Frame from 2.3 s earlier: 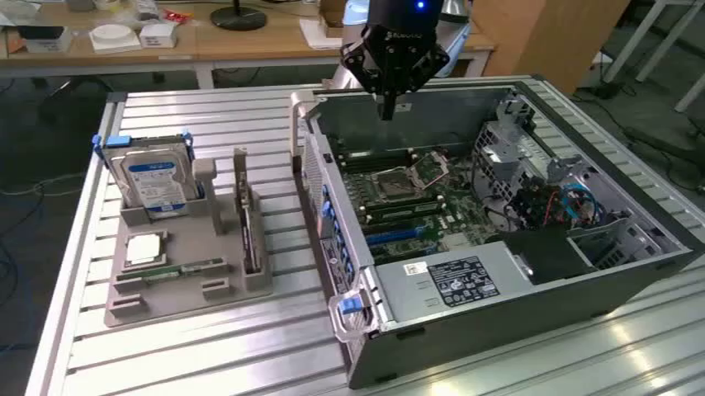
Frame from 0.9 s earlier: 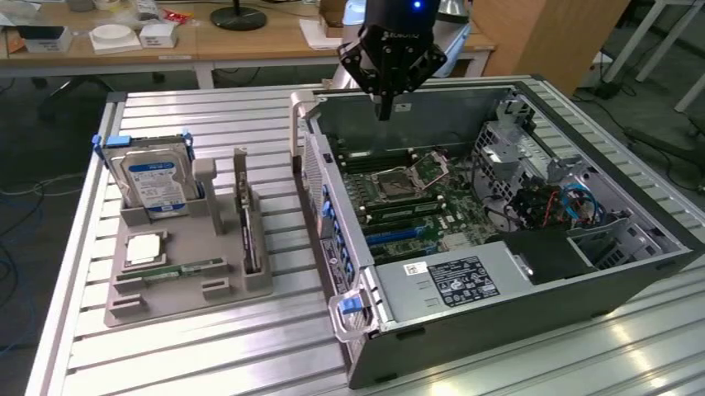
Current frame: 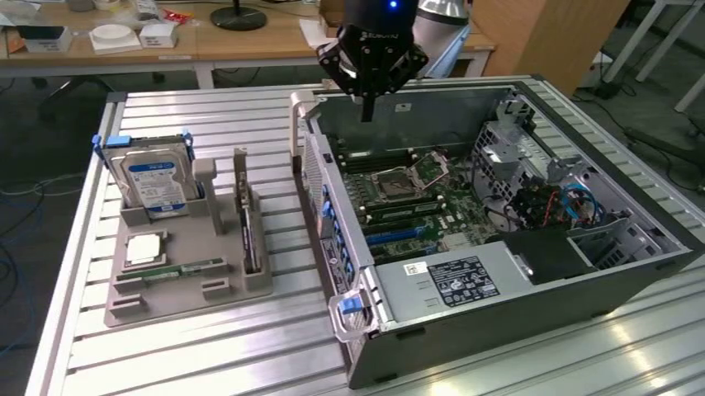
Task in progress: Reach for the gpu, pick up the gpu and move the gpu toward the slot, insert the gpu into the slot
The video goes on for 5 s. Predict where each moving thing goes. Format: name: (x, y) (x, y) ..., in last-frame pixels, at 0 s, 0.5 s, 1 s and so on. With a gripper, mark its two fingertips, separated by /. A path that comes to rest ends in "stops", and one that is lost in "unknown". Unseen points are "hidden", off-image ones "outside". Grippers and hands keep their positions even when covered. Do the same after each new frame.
gripper: (363, 118)/(363, 118) (353, 119)/(353, 119) (343, 120)/(343, 120) (336, 120)/(336, 120) (330, 121)/(329, 121) (322, 122)/(322, 122) (316, 122)/(315, 122) (309, 123)/(309, 123) (304, 124)/(304, 124) (299, 124)/(299, 124) (294, 125)/(293, 125)

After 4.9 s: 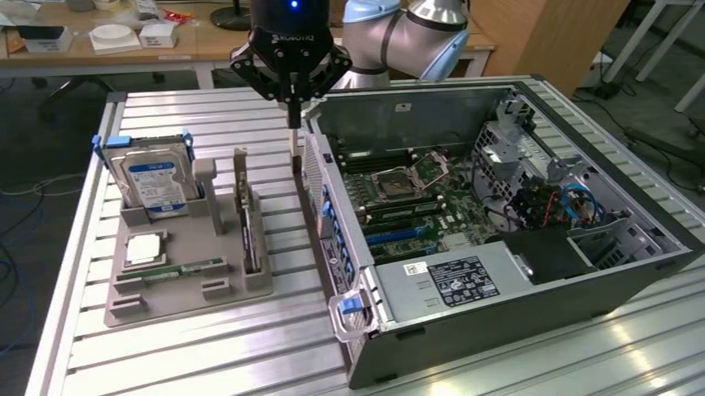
gripper: (295, 125)/(295, 125) (289, 125)/(289, 125) (283, 126)/(283, 126) (278, 126)/(278, 126) (272, 127)/(272, 127) (266, 128)/(266, 128) (260, 128)/(260, 128) (254, 129)/(254, 129) (248, 130)/(248, 130) (242, 130)/(242, 130) (236, 131)/(236, 131)

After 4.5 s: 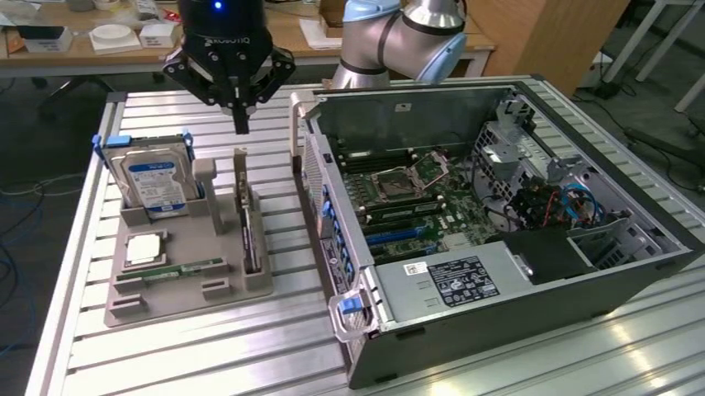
gripper: (242, 130)/(242, 130) (236, 131)/(236, 131) (232, 131)/(232, 131) (232, 131)/(231, 131) (232, 131)/(231, 131) (233, 131)/(230, 132) (243, 131)/(220, 132) (250, 129)/(212, 131) (252, 129)/(209, 133) (252, 136)/(209, 140) (253, 144)/(211, 148)

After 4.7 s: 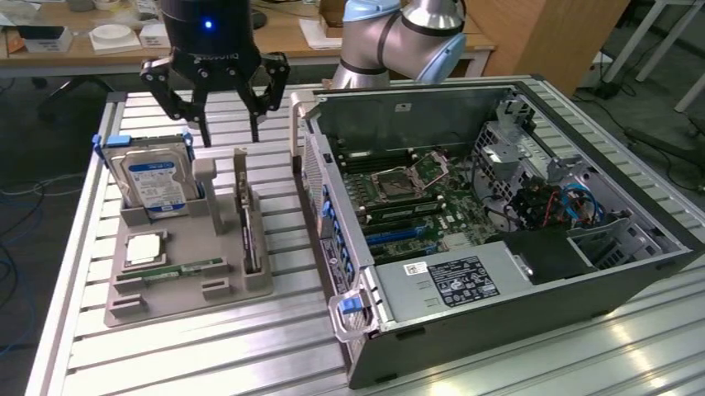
gripper: (253, 139)/(210, 144) (254, 146)/(211, 151) (254, 153)/(213, 158) (255, 158)/(214, 163) (256, 164)/(215, 169) (256, 169)/(216, 174) (257, 174)/(217, 179) (257, 180)/(218, 185) (258, 186)/(220, 191) (259, 194)/(221, 200) (260, 200)/(222, 206)

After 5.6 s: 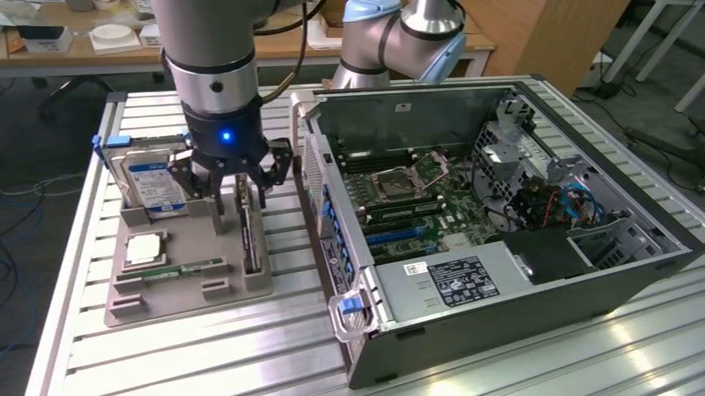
gripper: (261, 205)/(223, 211) (261, 209)/(224, 215) (261, 213)/(225, 219) (262, 217)/(226, 223) (263, 222)/(227, 228) (263, 226)/(228, 232) (263, 230)/(229, 235) (264, 230)/(229, 235) (263, 230)/(229, 235) (258, 232)/(235, 235) (256, 232)/(237, 235)

